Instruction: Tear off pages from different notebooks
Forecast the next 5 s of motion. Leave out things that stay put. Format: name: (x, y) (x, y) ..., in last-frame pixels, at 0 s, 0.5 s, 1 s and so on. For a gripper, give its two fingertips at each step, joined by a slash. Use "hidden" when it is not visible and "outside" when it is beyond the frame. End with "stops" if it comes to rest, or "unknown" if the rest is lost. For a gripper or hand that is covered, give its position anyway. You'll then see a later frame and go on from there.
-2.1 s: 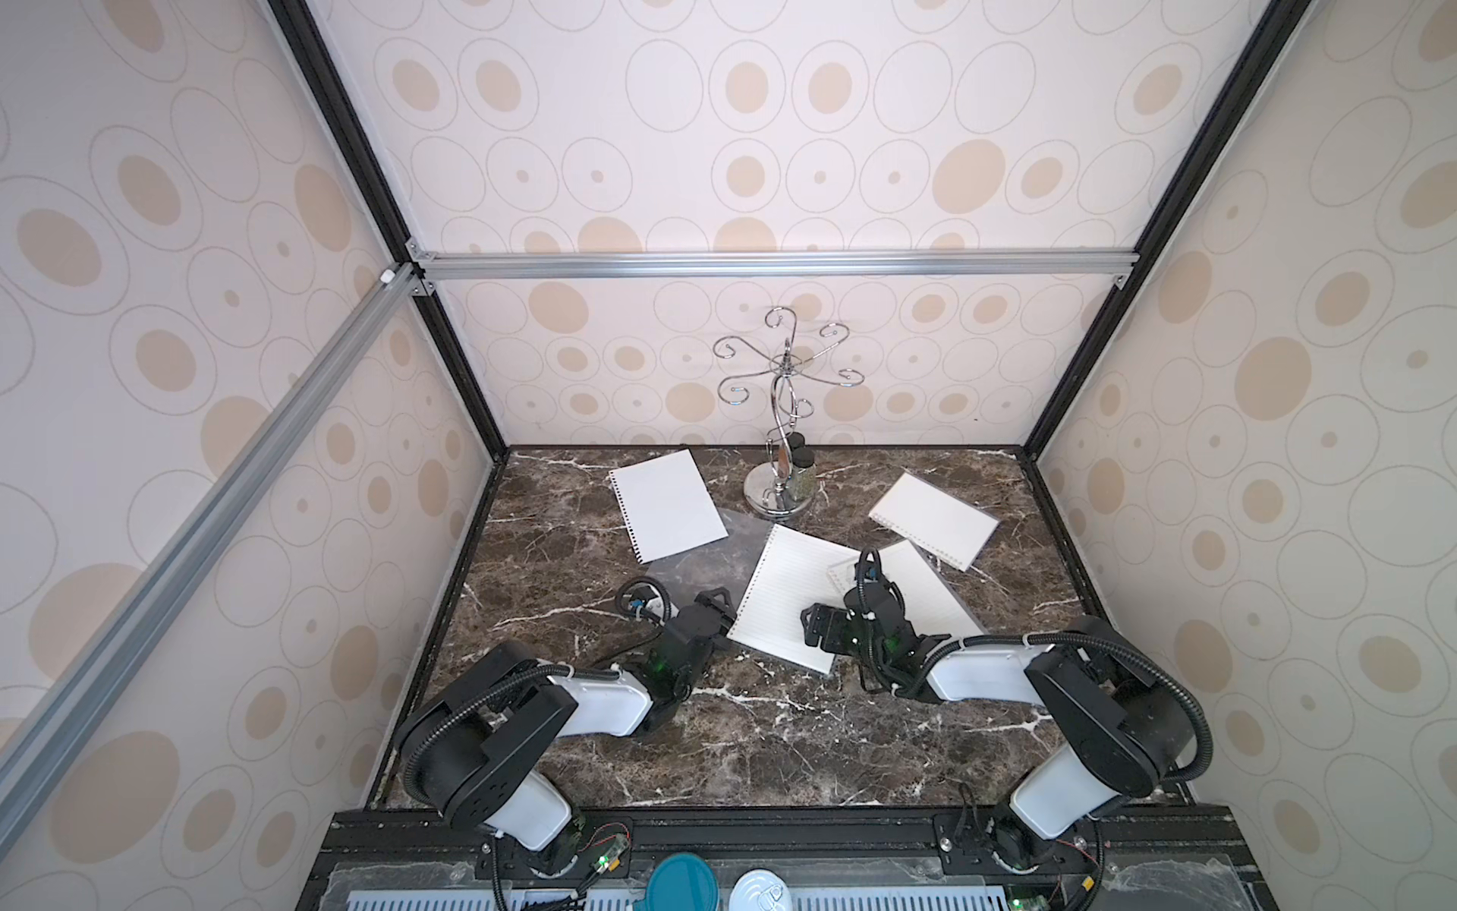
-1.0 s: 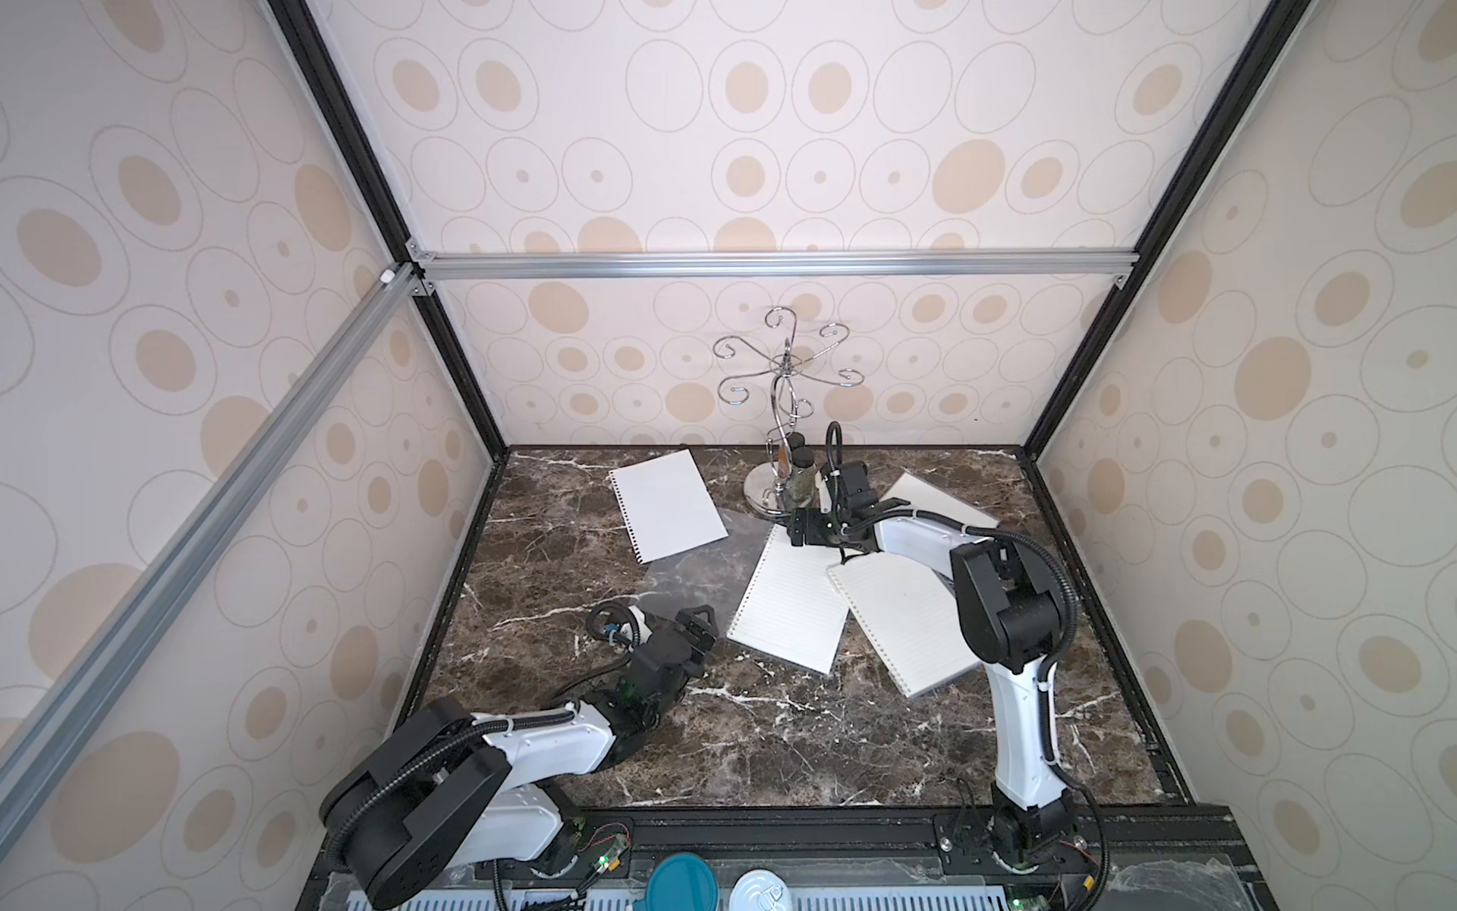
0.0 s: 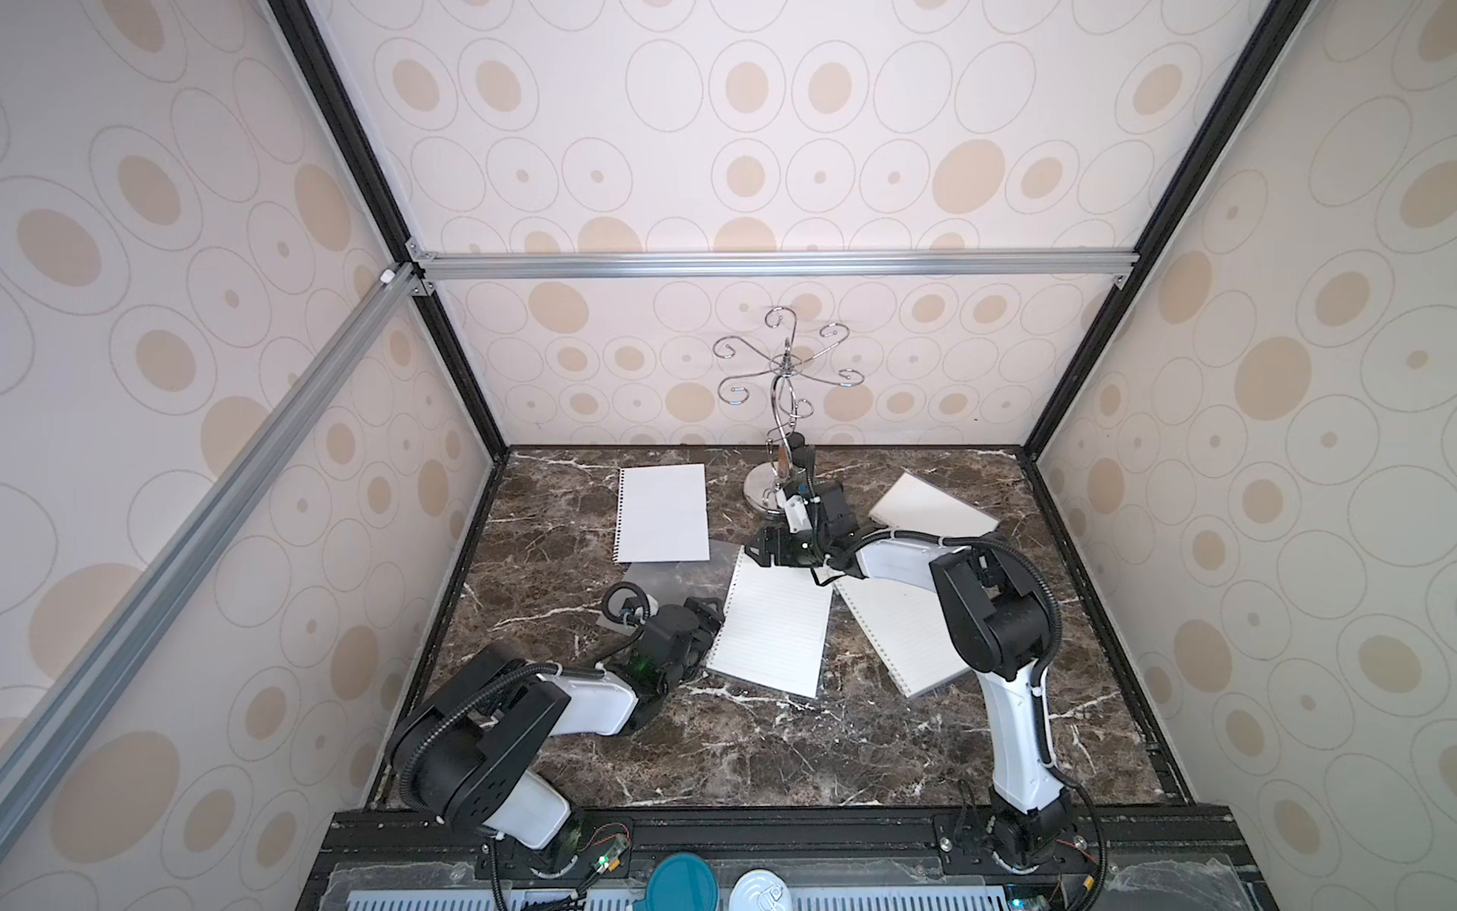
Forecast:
cream spiral notebook with translucent cover: (731, 613) (723, 616) (721, 637) (726, 646) (711, 654) (683, 663) (654, 672) (631, 675) (608, 676) stops
white spiral notebook: (662, 512) (664, 502) (683, 488) (688, 496) stops
robot's left gripper: (699, 639)/(717, 603) (660, 608)/(682, 584) (676, 604)/(705, 595) (691, 620)/(735, 631) (664, 582)/(717, 583) (631, 598)/(689, 590) (623, 600)/(681, 589) (628, 604)/(685, 593) (634, 592)/(691, 581) (667, 592)/(721, 585) (697, 606)/(747, 600)
robot's right gripper: (751, 547)/(784, 548) (738, 553)/(770, 555) (731, 571)/(763, 575) (803, 573)/(836, 580) (798, 637)/(822, 639) (725, 604)/(748, 606) (676, 641)/(700, 640) (660, 718)/(683, 707) (674, 689)/(697, 681) (858, 579)/(901, 586) (948, 586)/(991, 611)

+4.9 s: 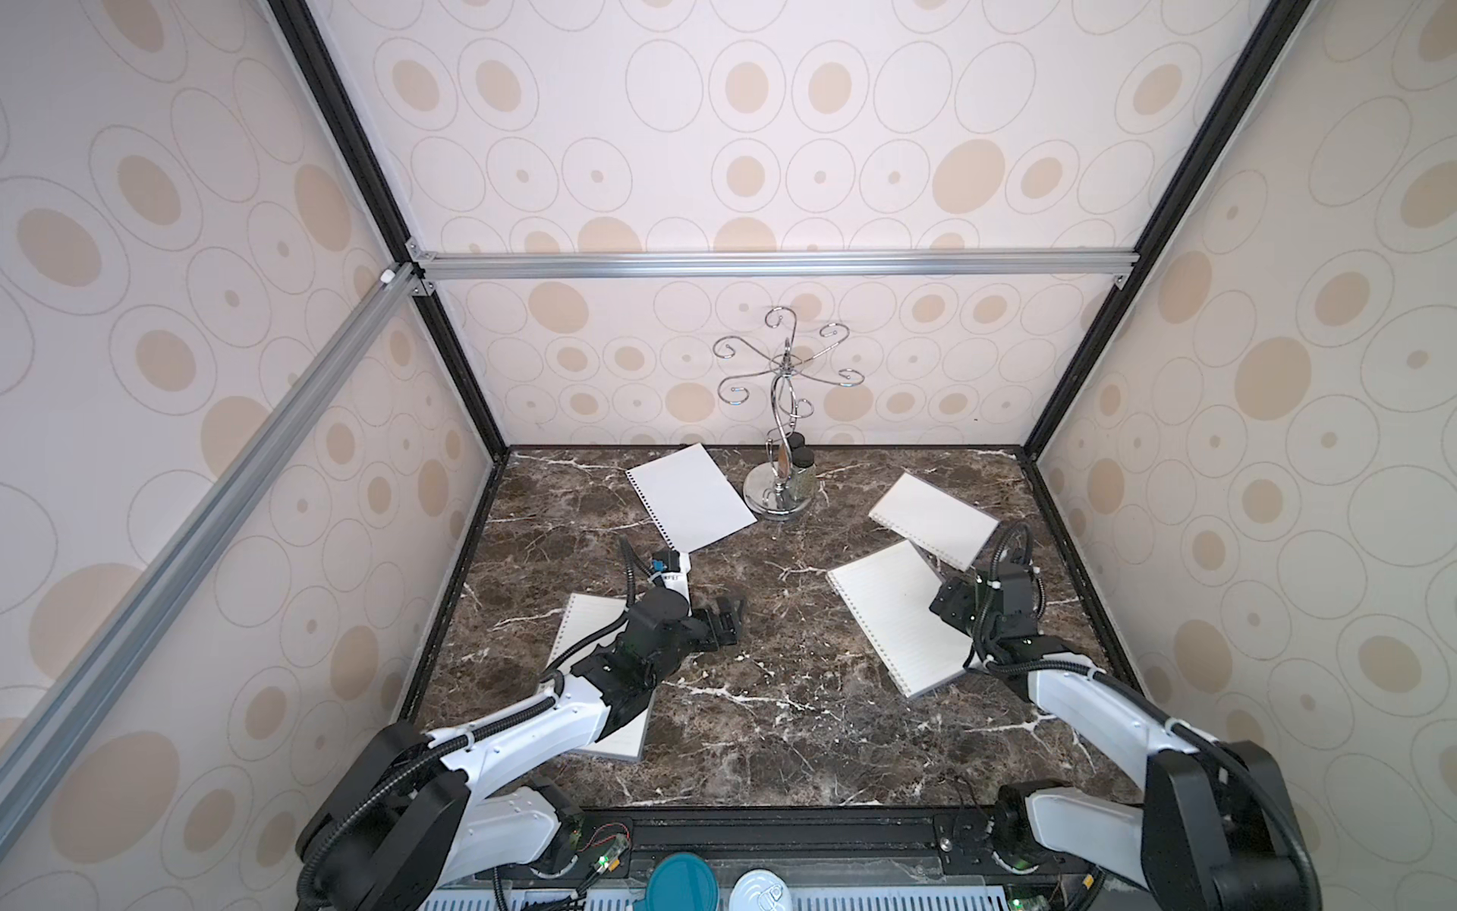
cream spiral notebook with translucent cover: (911, 617) (911, 617) (890, 619) (860, 622) (831, 624) (821, 624) (816, 624) (815, 624) (810, 621) stops
robot's left gripper: (693, 603)/(744, 598) (740, 612)/(787, 607) (762, 613)/(809, 608) (757, 613)/(805, 606) (751, 606)/(797, 599) (766, 608)/(810, 605) (763, 626)/(808, 625) (763, 626)/(809, 625) (767, 627)/(812, 627) (758, 602)/(806, 602) (751, 575)/(805, 576)
robot's right gripper: (951, 584)/(995, 609) (953, 572)/(992, 601) (939, 572)/(969, 600) (870, 598)/(900, 620) (863, 608)/(892, 625) (859, 613)/(881, 625) (856, 607)/(872, 615) (868, 616)/(874, 619) (868, 611)/(868, 611) (852, 596)/(854, 597) (812, 603)/(824, 604)

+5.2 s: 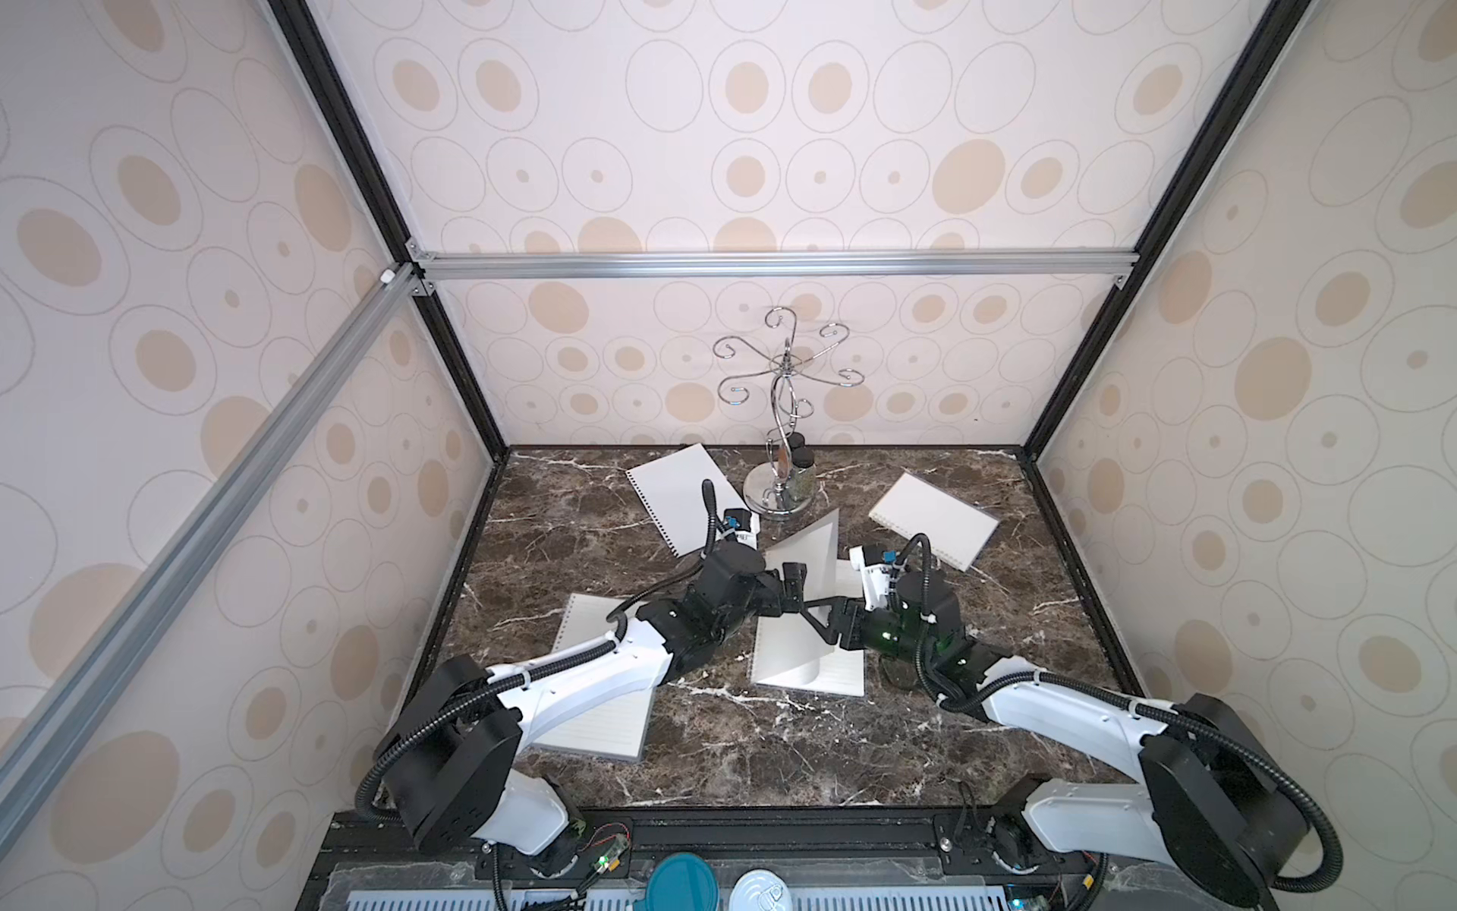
cream spiral notebook with translucent cover: (806, 613) (806, 610) (806, 610) (805, 610) (803, 610) (801, 610) (776, 615) (764, 616) stops
robot's left gripper: (749, 567)/(804, 568) (741, 540)/(798, 542) (753, 546)/(809, 554) (753, 552)/(795, 560) (726, 536)/(778, 542) (722, 513)/(777, 517) (718, 518)/(771, 521) (628, 578)/(676, 568) (645, 575)/(686, 562) stops
robot's right gripper: (802, 605)/(819, 605) (775, 614)/(798, 608) (761, 622)/(791, 611) (753, 625)/(785, 611) (748, 626)/(780, 610) (732, 635)/(761, 614) (723, 642)/(750, 618) (741, 634)/(774, 615) (721, 708)/(749, 660) (718, 694)/(738, 648) (727, 673)/(735, 654)

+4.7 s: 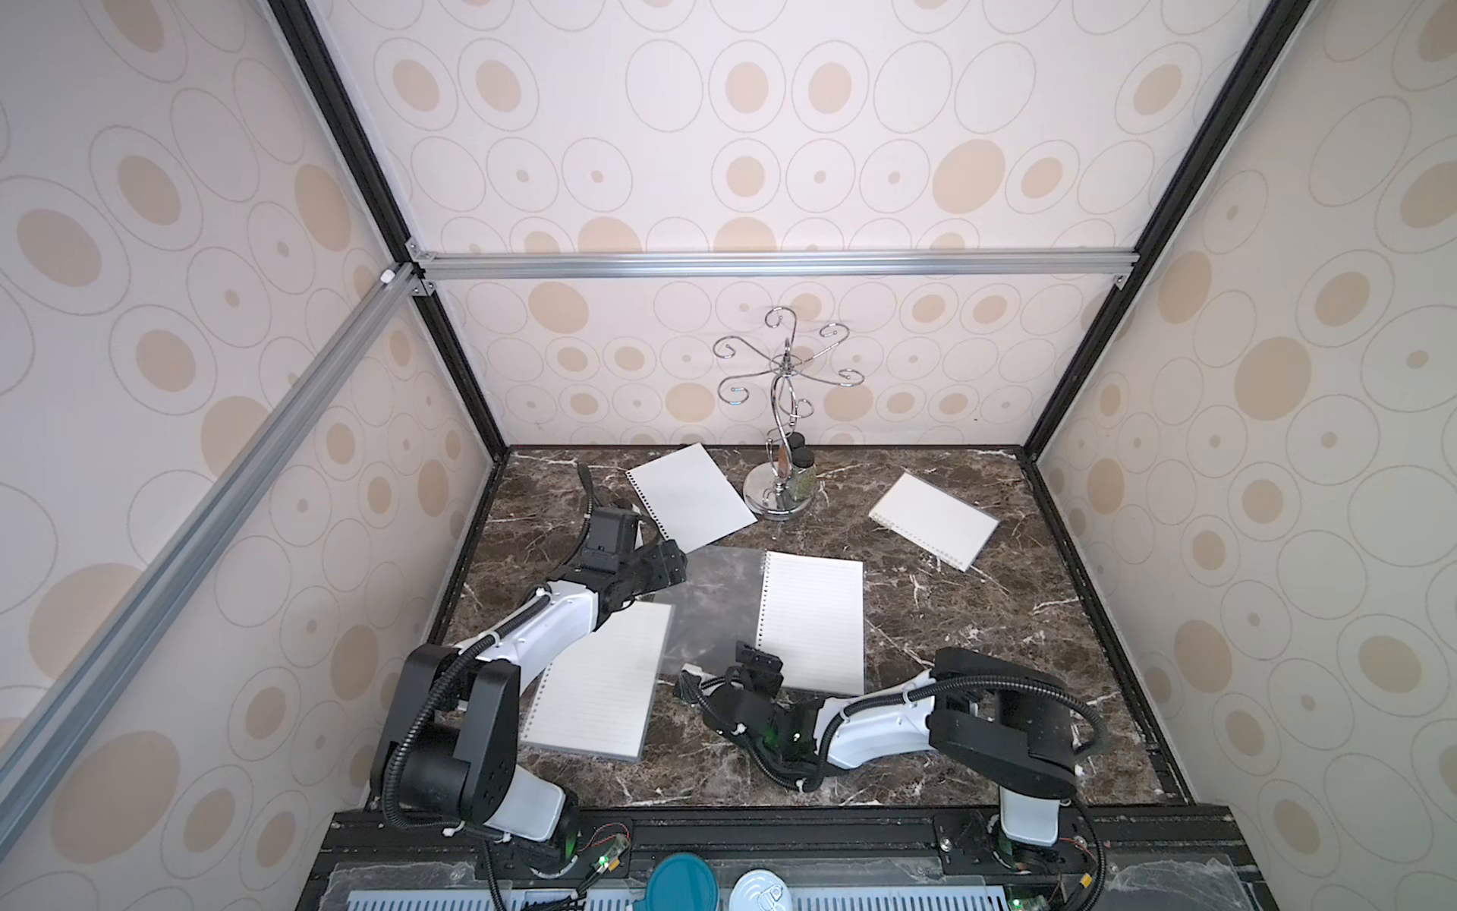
cream spiral notebook with translucent cover: (763, 617) (760, 618) (757, 619) (756, 619) (755, 621) (754, 622) (754, 625) (754, 626) (750, 626) (736, 624) (731, 623)
robot's left gripper: (643, 572)/(685, 558) (643, 571)/(685, 557) (632, 569)/(675, 552) (630, 606)/(669, 581) (660, 599)/(671, 589) (657, 583)/(660, 580) (650, 590)/(669, 574) (645, 583)/(664, 566) (663, 571)/(664, 570) (654, 561)/(654, 560) (632, 570)/(633, 570)
robot's right gripper: (721, 685)/(740, 643) (730, 670)/(732, 665) (732, 674)/(732, 674) (732, 672)/(732, 672) (726, 676)/(726, 676) (724, 680)/(725, 678) (727, 686)/(727, 686) (728, 686)/(728, 686) (724, 691)/(728, 685) (715, 700)/(752, 650) (781, 631)/(832, 605)

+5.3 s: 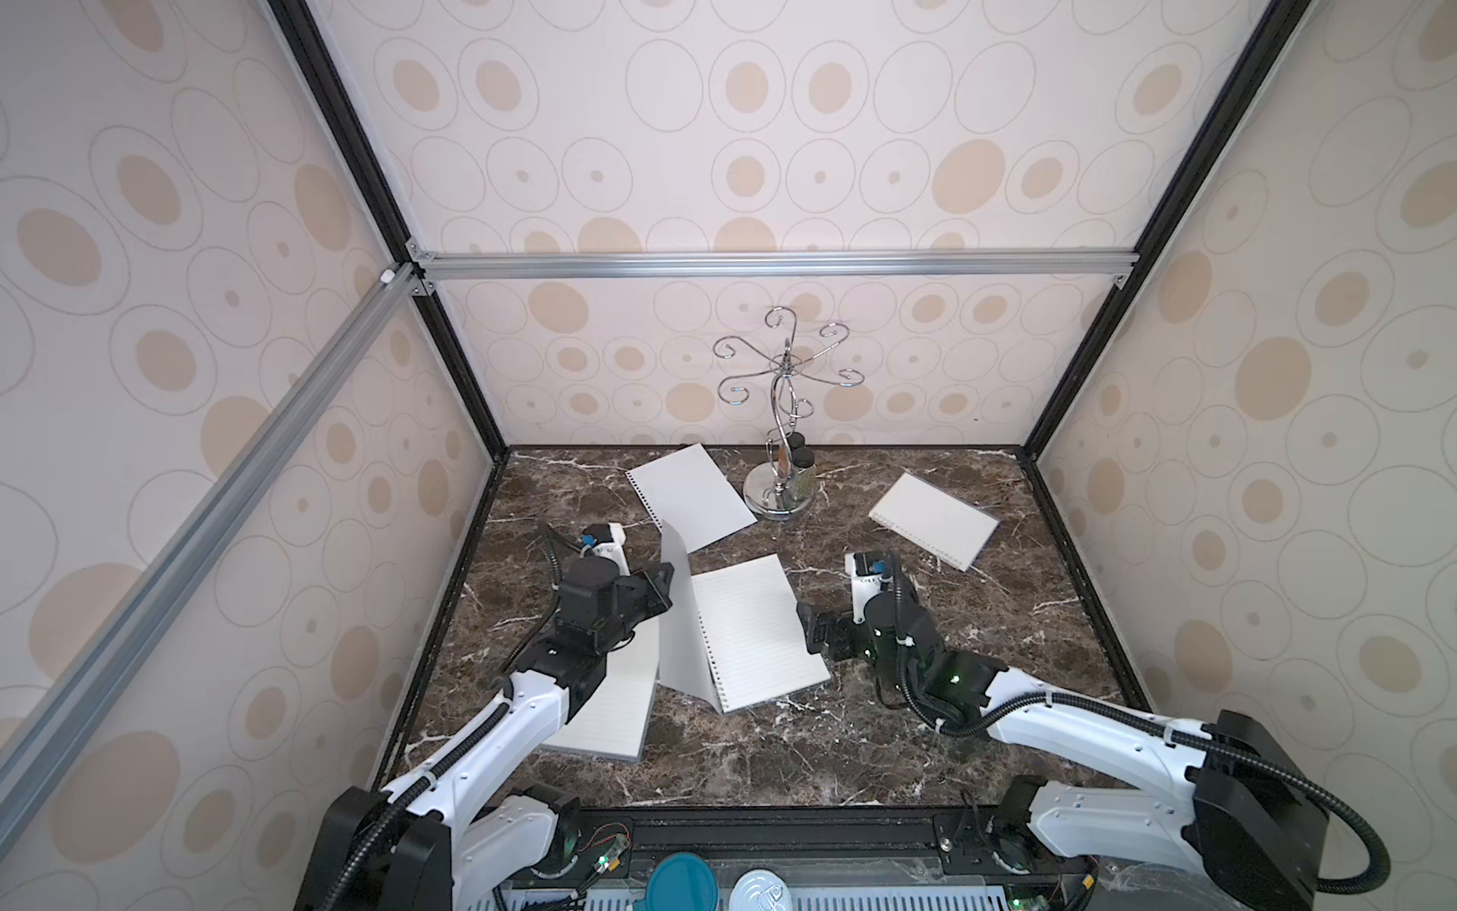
robot's right gripper: (800, 603)/(852, 595) (798, 615)/(841, 613) (789, 628)/(820, 626) (787, 625)/(809, 624) (790, 621)/(814, 619) (792, 622)/(815, 621) (794, 626)/(814, 625) (791, 624)/(810, 621) (792, 630)/(803, 628) (789, 628)/(789, 628) (781, 620)/(781, 619)

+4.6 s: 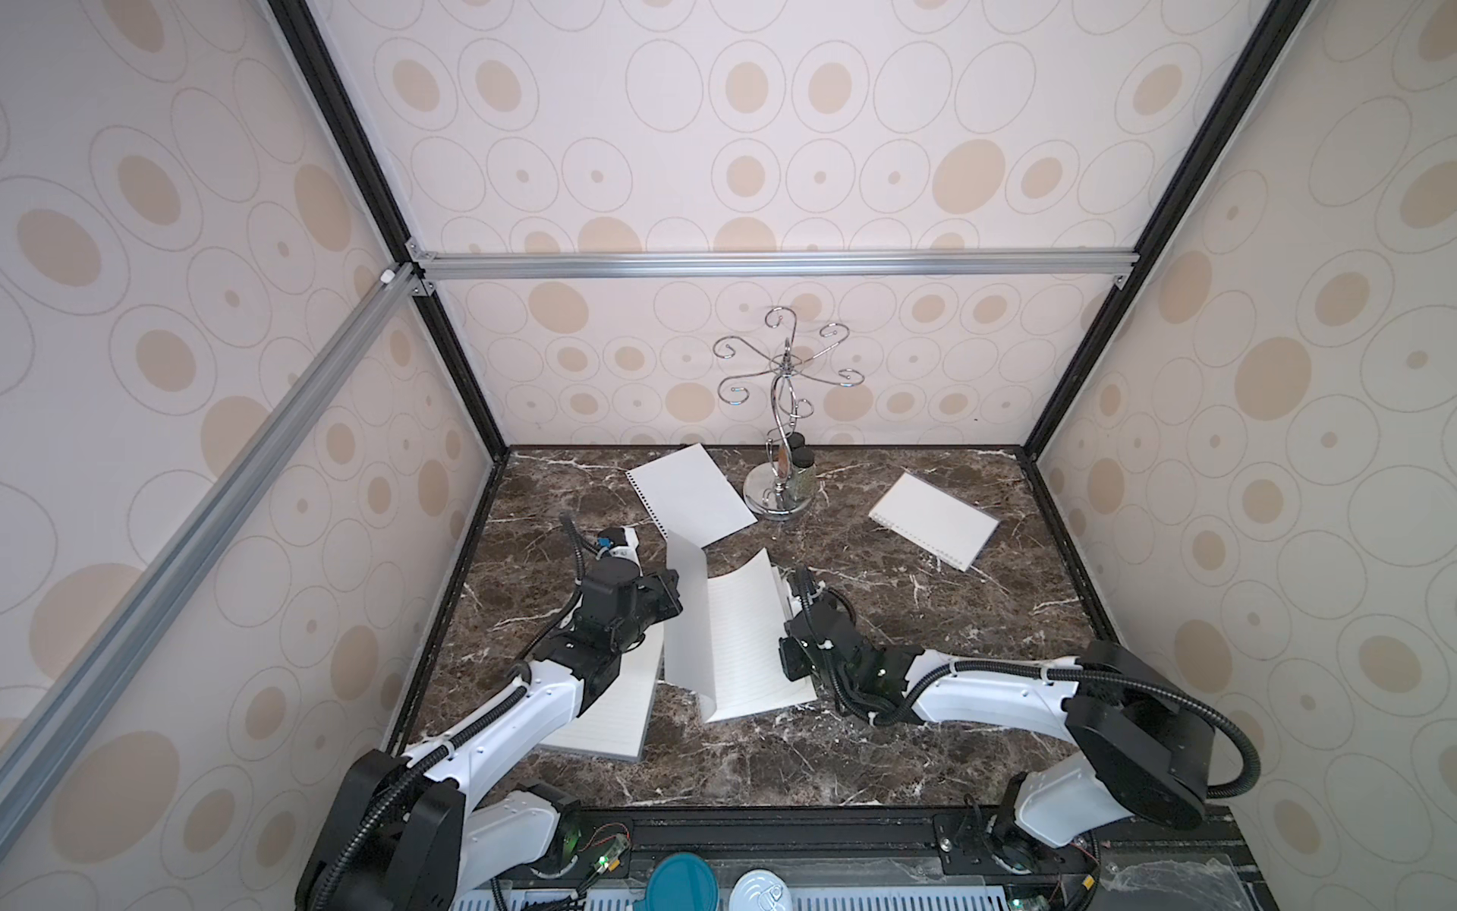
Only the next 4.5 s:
robot's right gripper: (787, 623)/(787, 623) (777, 621)/(780, 619) (774, 623)/(791, 617) (786, 635)/(809, 631) (776, 637)/(793, 635) (778, 650)/(797, 645) (798, 701)/(819, 682) (801, 708)/(821, 689) (798, 697)/(819, 679) (796, 694)/(817, 676)

